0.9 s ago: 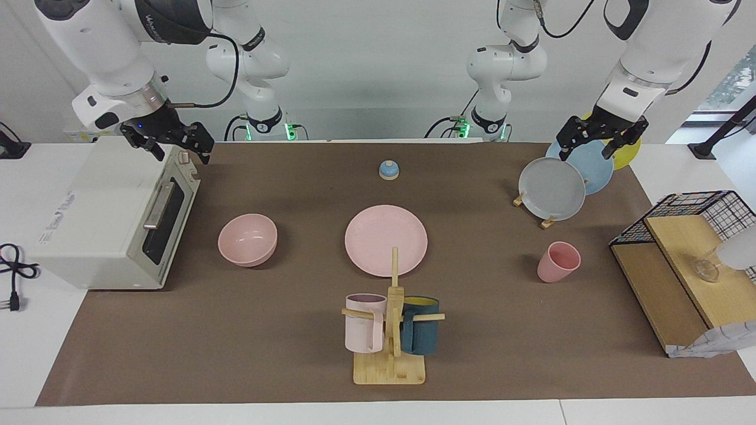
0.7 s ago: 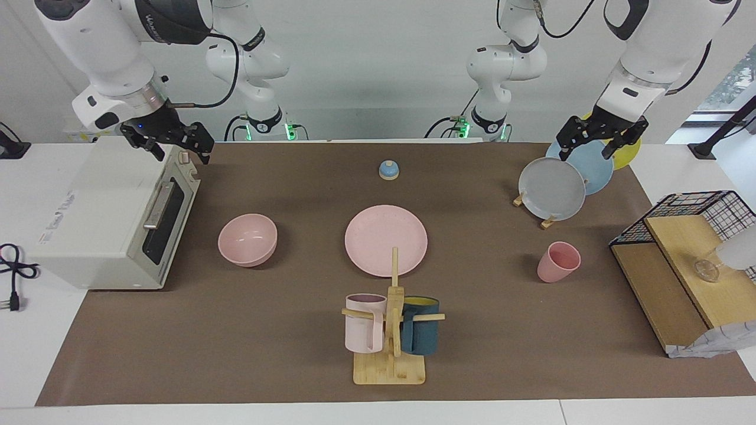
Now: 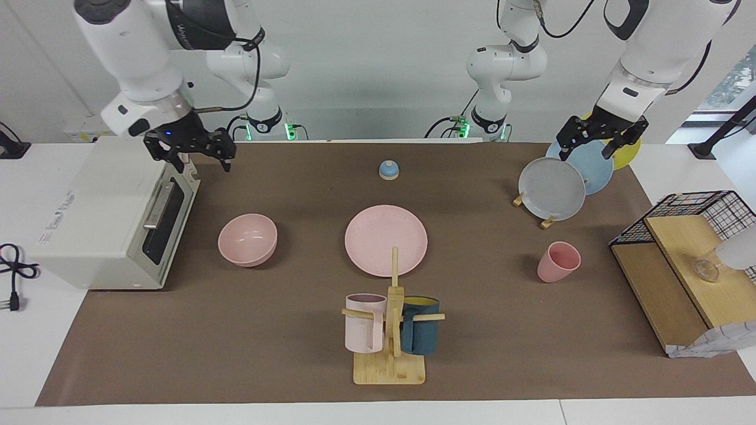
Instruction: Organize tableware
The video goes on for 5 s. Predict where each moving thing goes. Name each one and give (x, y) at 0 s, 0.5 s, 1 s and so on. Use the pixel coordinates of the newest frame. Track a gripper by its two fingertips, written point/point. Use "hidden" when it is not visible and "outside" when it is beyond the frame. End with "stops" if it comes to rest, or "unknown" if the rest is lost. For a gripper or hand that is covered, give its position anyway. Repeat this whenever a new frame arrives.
pink bowl: (248, 240) (248, 240) (248, 240) (264, 233) (281, 225) (359, 213) (381, 222) (381, 228) stops
pink handleless cup: (559, 261) (559, 261) (559, 261) (559, 261) (559, 261) (559, 261) (559, 261) (559, 261) (559, 261) (559, 252) (526, 231)
robot's left gripper: (565, 158)/(605, 156) (565, 158)/(605, 156) (565, 158)/(605, 156) (565, 158)/(605, 156) (565, 158)/(605, 156) (559, 187)/(597, 184) (543, 246)/(577, 243) (534, 255)/(568, 252) (535, 259)/(555, 258) (548, 260)/(549, 260) (525, 215)/(527, 215)
robot's right gripper: (205, 179)/(247, 177) (250, 226)/(285, 224) (266, 232)/(288, 230) (269, 235)/(275, 234) (298, 223)/(300, 223) (391, 208)/(393, 208) (410, 226)/(412, 226) (406, 229)/(407, 229) (387, 225)/(412, 227) (288, 197)/(329, 198) (213, 176)/(255, 175)

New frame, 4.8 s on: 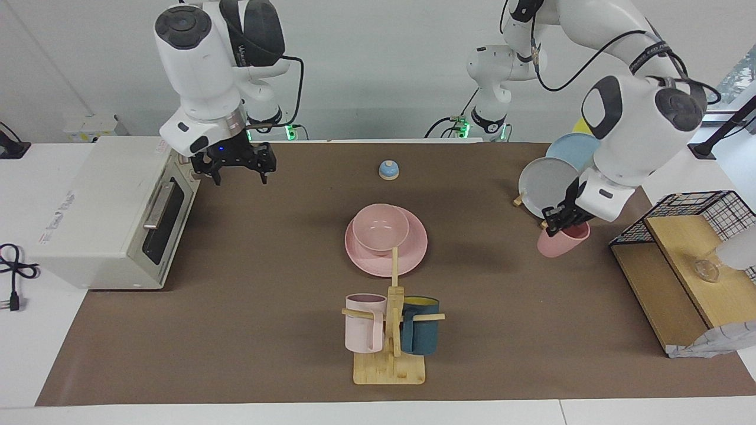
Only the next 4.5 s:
pink handleless cup: (562, 238) (455, 217) (399, 209) (391, 219) (386, 226) stops
robot's left gripper: (551, 234)/(552, 234) (430, 197)/(431, 197) (380, 216)/(381, 215) (376, 228)/(377, 228) (375, 233)/(377, 232) (372, 235)/(392, 224) (478, 190)/(509, 175) (564, 161)/(600, 154) (550, 162)/(588, 157) (544, 146)/(582, 141)
robot's right gripper: (221, 182)/(263, 181) (212, 176)/(253, 175) (197, 181)/(238, 181) (197, 180)/(238, 180) (193, 180)/(234, 181) (160, 160)/(202, 163) (151, 154)/(193, 157) stops

